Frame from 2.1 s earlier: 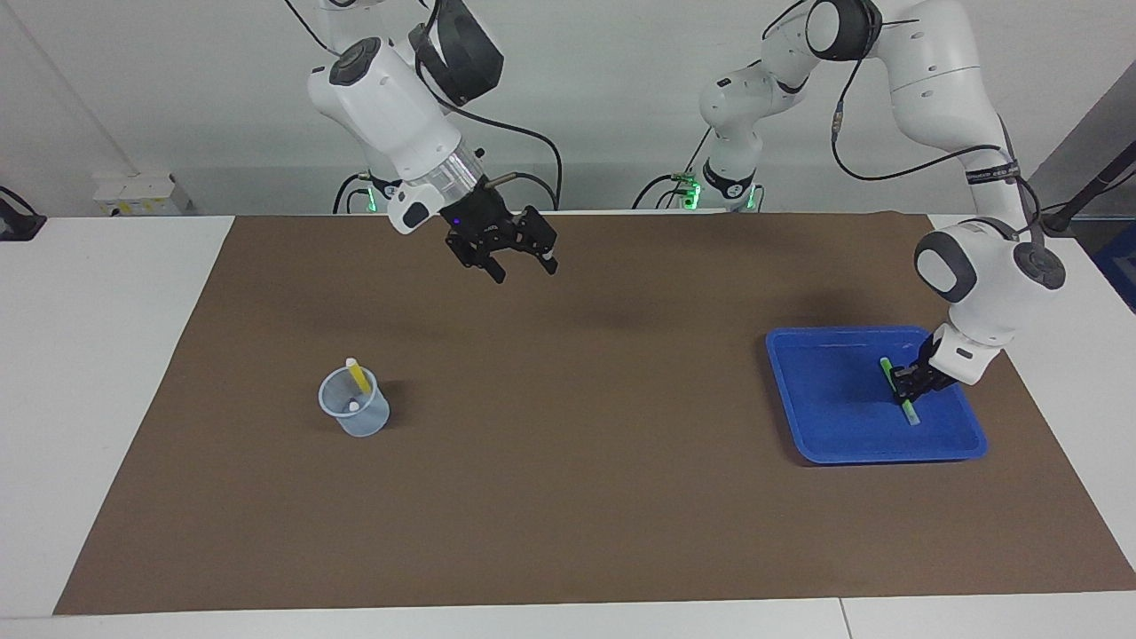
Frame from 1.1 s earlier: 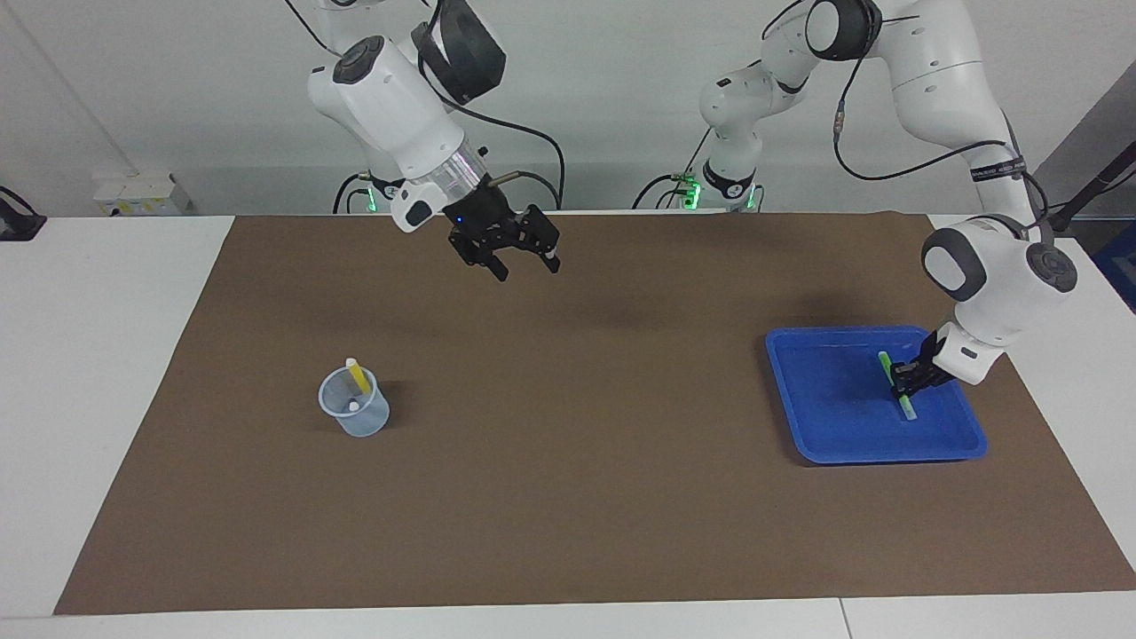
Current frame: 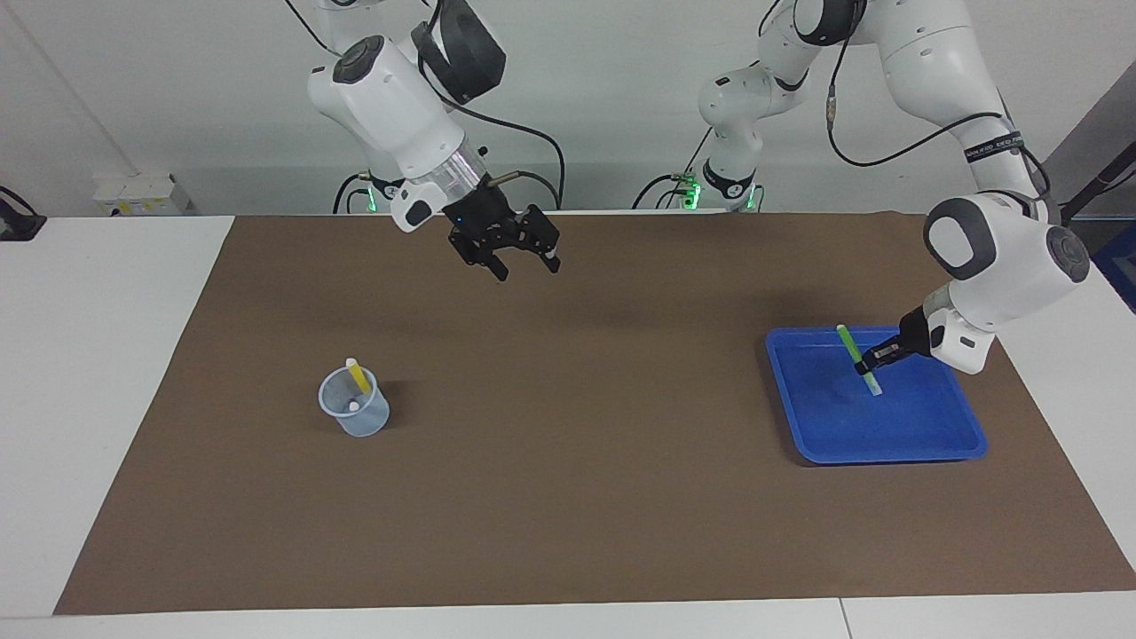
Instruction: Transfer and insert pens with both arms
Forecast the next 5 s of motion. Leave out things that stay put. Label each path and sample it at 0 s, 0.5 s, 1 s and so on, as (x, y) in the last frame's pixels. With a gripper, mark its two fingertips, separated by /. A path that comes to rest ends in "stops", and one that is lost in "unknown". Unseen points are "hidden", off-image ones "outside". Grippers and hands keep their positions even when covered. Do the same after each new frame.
green pen: (859, 360) (801, 339) (723, 318) (677, 310) (649, 304) (626, 293) (621, 290) stops
robot's left gripper: (866, 372)/(872, 370) (811, 353)/(815, 349) (734, 332)/(736, 326) (684, 325)/(685, 318) (653, 320)/(654, 313) (630, 308)/(631, 301) (624, 305)/(625, 298) (625, 304)/(626, 296) (625, 304)/(626, 296) (627, 304)/(628, 297) (631, 314)/(633, 286)
robot's right gripper: (507, 277)/(555, 269) (513, 274)/(559, 267) (528, 268)/(572, 264) (573, 255)/(617, 246) (596, 267)/(640, 256) (604, 277)/(646, 265) (600, 283)/(640, 269) (595, 289)/(633, 275) (606, 289)/(627, 281) stops

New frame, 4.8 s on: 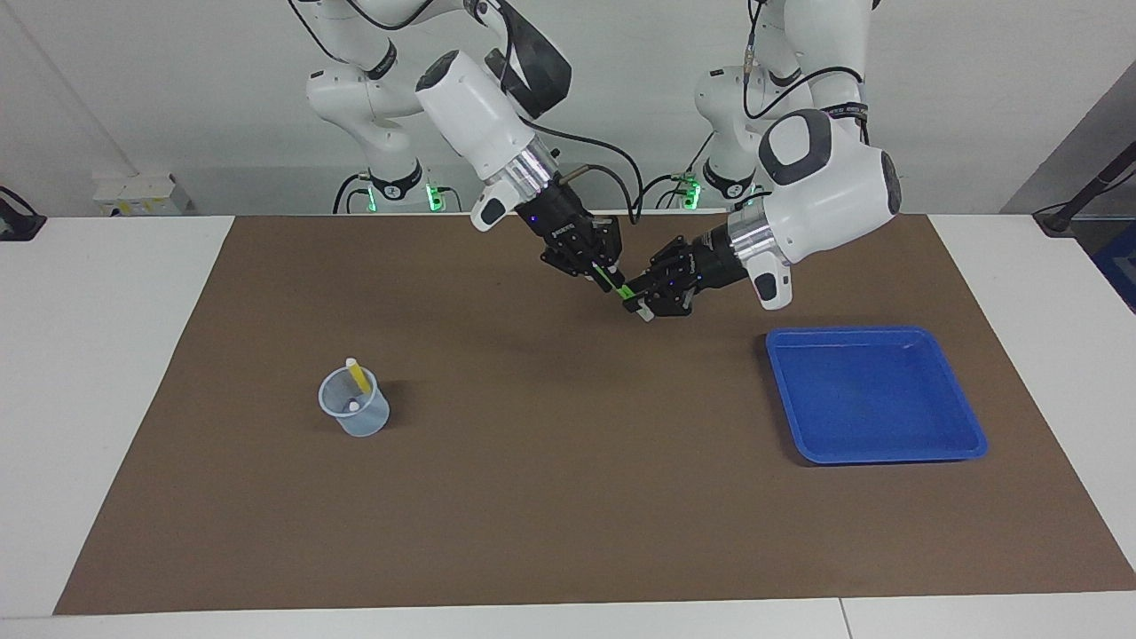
green pen: (621, 291) (602, 288) (521, 306) (426, 330) (369, 351) (337, 367) (339, 377) (355, 394) stops
robot's left gripper: (627, 307)/(628, 294) (660, 321)/(660, 279) (700, 317)/(706, 280) (746, 318)/(770, 292) (807, 316)/(853, 304) (853, 290)/(906, 281) (861, 263)/(920, 260) stops
robot's right gripper: (612, 288)/(621, 285) (593, 286)/(603, 282) (518, 307)/(529, 302) (422, 331)/(433, 325) (353, 351)/(365, 345) (327, 366)/(338, 360) (330, 373)/(341, 367) (313, 379)/(354, 357) (317, 361)/(374, 334) (316, 304)/(377, 283) (310, 248)/(373, 232)

